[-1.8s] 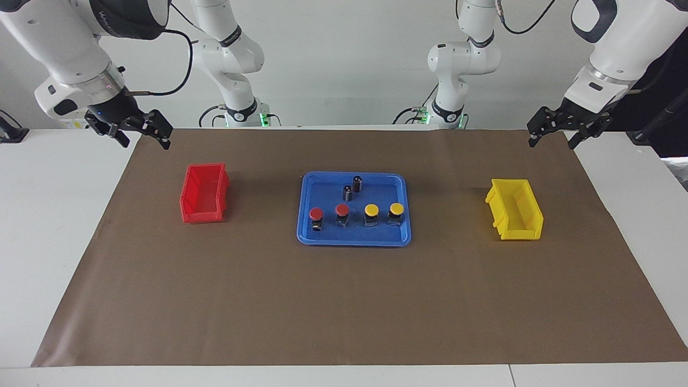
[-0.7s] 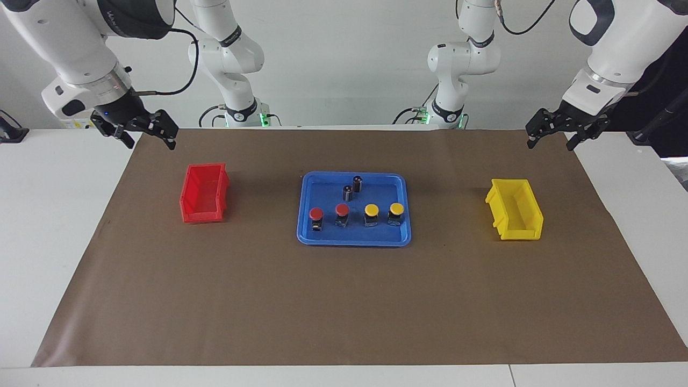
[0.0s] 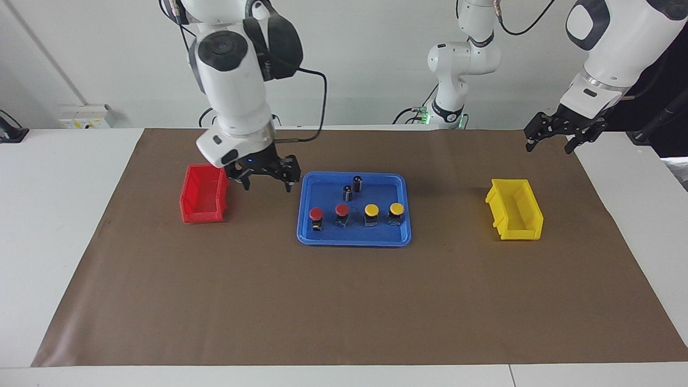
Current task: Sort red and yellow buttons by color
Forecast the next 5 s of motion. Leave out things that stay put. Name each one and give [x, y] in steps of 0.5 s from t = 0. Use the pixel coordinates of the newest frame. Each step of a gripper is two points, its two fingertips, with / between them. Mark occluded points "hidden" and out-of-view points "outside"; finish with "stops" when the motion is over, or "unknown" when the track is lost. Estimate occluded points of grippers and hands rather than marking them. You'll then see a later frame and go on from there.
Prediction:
red button: [316, 219] [316, 219] [316, 219] [316, 219] [316, 219] [316, 220] [286, 206] [233, 180] [203, 171] [201, 176] [206, 182]
yellow button: [396, 214] [396, 214] [396, 214] [396, 214] [396, 214] [396, 214] [396, 214] [396, 214] [396, 214] [396, 215] [430, 205]
robot's left gripper: [531, 149]/[568, 150] [529, 149]/[565, 150] [528, 151]/[564, 153] [504, 164]/[538, 164] [422, 189]/[453, 187] [405, 205]/[435, 203] [405, 206]/[435, 204] [385, 216]/[413, 214] [385, 216]/[410, 213] [391, 215]/[404, 213] [404, 203]/[417, 201]
robot's right gripper: [244, 185]/[282, 187] [302, 216]/[335, 218] [301, 219]/[329, 221] [302, 218]/[325, 220] [306, 216]/[326, 217] [311, 218]/[324, 219] [294, 214]/[308, 214] [214, 168]/[229, 167] [190, 167]/[203, 164] [194, 175]/[207, 172] [198, 182]/[210, 179]

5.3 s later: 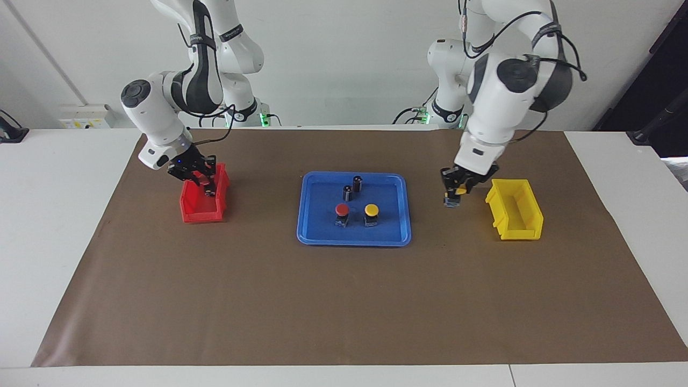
yellow button: [455, 197] [516, 201] [527, 199] [520, 197] [515, 197] stops
robot's left gripper: [456, 195]/[470, 192] [535, 198]/[548, 196] [531, 197]/[544, 194] [515, 196]/[527, 194] [509, 198]/[521, 196] [509, 199]/[520, 197] [509, 199]/[520, 197] [508, 199]/[522, 197] [507, 201]/[535, 196] [522, 181]/[554, 180] [522, 159]/[558, 160]
robot's right gripper: [200, 185]/[212, 182] [201, 186]/[213, 183] [193, 186]/[212, 182] [198, 182]/[219, 178] [272, 193]/[297, 191] [329, 225]/[352, 224] [329, 225]/[351, 225] [331, 219]/[352, 219] stops

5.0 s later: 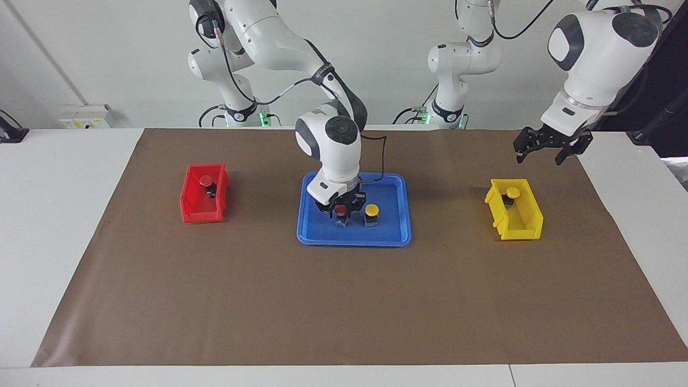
red button: [341, 215] [336, 213] [237, 204] [200, 195] [199, 196] [202, 198] [207, 200] stops
yellow button: [371, 215] [371, 215] [371, 215] [371, 215] [371, 215] [371, 215] [371, 215] [372, 216] [391, 212] [473, 217] [535, 224]
robot's left gripper: [522, 160]/[558, 162] [522, 153]/[559, 155] [502, 158]/[538, 158] [394, 181]/[426, 180] [367, 207]/[396, 204] [357, 212]/[384, 208] [359, 214]/[379, 211] [362, 216]/[378, 213] [374, 212]/[387, 209] [476, 216]/[490, 215] [533, 223]/[547, 222]
robot's right gripper: [332, 217]/[348, 216] [329, 216]/[343, 216] [230, 204]/[244, 203] [180, 195]/[194, 194] [190, 195]/[204, 194] [193, 199]/[207, 197] [198, 201]/[212, 200] [184, 199]/[211, 195] [153, 173]/[188, 169] [118, 140]/[159, 138] [118, 144]/[159, 143]

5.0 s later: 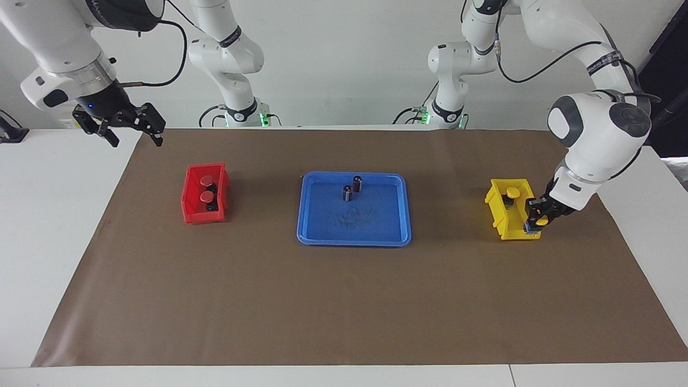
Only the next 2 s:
yellow button: [535, 225] [532, 219] [523, 218] stops
robot's left gripper: [532, 223]/[546, 222] [528, 218]/[541, 217] [518, 218]/[531, 217] [514, 221]/[527, 220] [525, 209]/[547, 207]

